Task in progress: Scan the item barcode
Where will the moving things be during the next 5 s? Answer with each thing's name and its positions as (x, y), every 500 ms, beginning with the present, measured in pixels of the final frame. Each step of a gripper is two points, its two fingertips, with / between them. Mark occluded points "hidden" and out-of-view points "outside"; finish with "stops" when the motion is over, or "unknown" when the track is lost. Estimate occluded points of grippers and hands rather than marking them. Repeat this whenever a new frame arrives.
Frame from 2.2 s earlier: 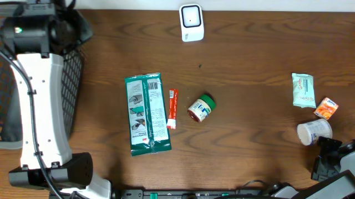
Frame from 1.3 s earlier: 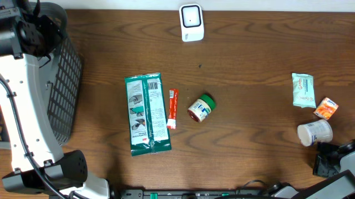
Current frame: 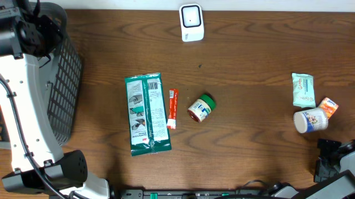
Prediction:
white tub with blue label: (311, 121) (311, 123) (314, 129) (314, 129) (309, 114) (308, 108) (307, 105) (307, 103) (307, 102) (310, 114) (311, 114)
mint green wipes packet: (303, 90) (303, 90) (303, 90) (303, 90) (303, 90) (303, 87) (303, 84) (303, 83) stops
robot's right gripper: (319, 149)/(316, 176) (320, 149)/(317, 176) (320, 150)/(317, 177) (322, 145)/(320, 171) (313, 125)/(319, 151) (308, 119)/(317, 144) (313, 114)/(323, 138) (314, 113)/(324, 136) (313, 114)/(324, 137) (322, 113)/(333, 139) (316, 125)/(324, 151)

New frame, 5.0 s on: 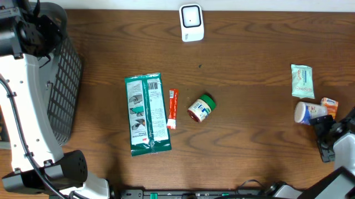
white tub with blue label: (311, 114) (311, 107) (311, 103) (311, 102) (311, 104) (311, 104) (311, 104) (311, 105) (311, 106) (312, 109) (313, 117)
robot's right gripper: (316, 125)/(324, 151) (320, 113)/(330, 138) (321, 111)/(333, 135) (326, 106)/(338, 129) (328, 104)/(340, 128) (326, 104)/(338, 128) (329, 103)/(342, 127) (325, 98)/(339, 122) (263, 55)/(289, 67) (185, 89)/(212, 92) (228, 94)/(251, 104)

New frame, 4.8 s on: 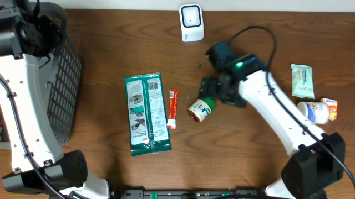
white tub with blue label: (313, 113) (314, 123) (315, 134) (314, 137) (310, 125) (306, 115) (305, 111) (305, 111) (304, 106) (305, 104) (308, 104)
robot's right gripper: (205, 95)/(233, 102) (281, 100)/(282, 100) (338, 143)/(338, 143) (322, 153)/(322, 153) (328, 137)/(328, 137) (338, 125)/(338, 125) (302, 133)/(302, 133) (300, 126)/(300, 126) (283, 130)/(283, 130) (288, 115)/(288, 115) (296, 117)/(296, 117)

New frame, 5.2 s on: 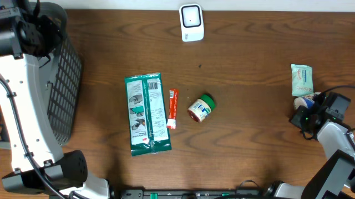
white tub with blue label: (310, 104) (313, 105) (316, 107) (317, 111) (320, 115) (322, 119) (317, 112) (312, 104) (313, 105) (317, 107) (319, 105)
robot's right gripper: (298, 118)/(298, 118) (297, 106)/(306, 111) (287, 103)/(300, 111) (292, 97)/(306, 105) (311, 110)/(311, 110) (333, 136)/(333, 136) (326, 123)/(326, 123) (310, 111)/(310, 111) (299, 113)/(299, 113) (303, 119)/(303, 119) (306, 113)/(306, 113)

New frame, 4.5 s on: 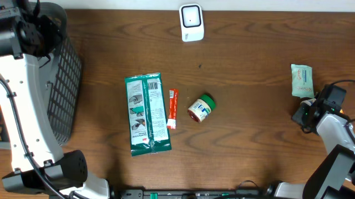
white tub with blue label: (317, 107) (319, 105) (322, 104) (323, 102) (323, 102) hidden hidden (323, 102) stops
robot's right gripper: (303, 119)/(303, 119) (306, 113)/(306, 113) (309, 109)/(309, 109) (310, 104)/(310, 104) (303, 103)/(303, 103) (286, 77)/(304, 86) (227, 66)/(253, 73) (186, 92)/(207, 99) (193, 101)/(210, 114) (193, 104)/(213, 113) (194, 108)/(216, 114)

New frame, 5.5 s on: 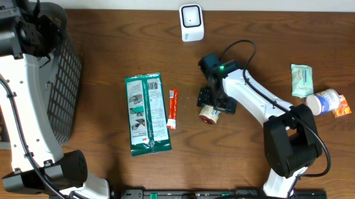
small jar with green lid: (212, 111) (217, 113) (217, 113) (216, 113) (217, 109) (220, 101) (220, 98) hidden hidden (209, 111) (209, 111)
robot's right gripper: (204, 107)/(225, 112) (212, 109)/(235, 115) (208, 104)/(229, 113) (209, 101)/(226, 111) (211, 104)/(225, 112) (214, 95)/(228, 101) (210, 87)/(227, 90) (198, 97)/(215, 97) (198, 102)/(224, 100) (212, 84)/(242, 87) (195, 106)/(223, 106)

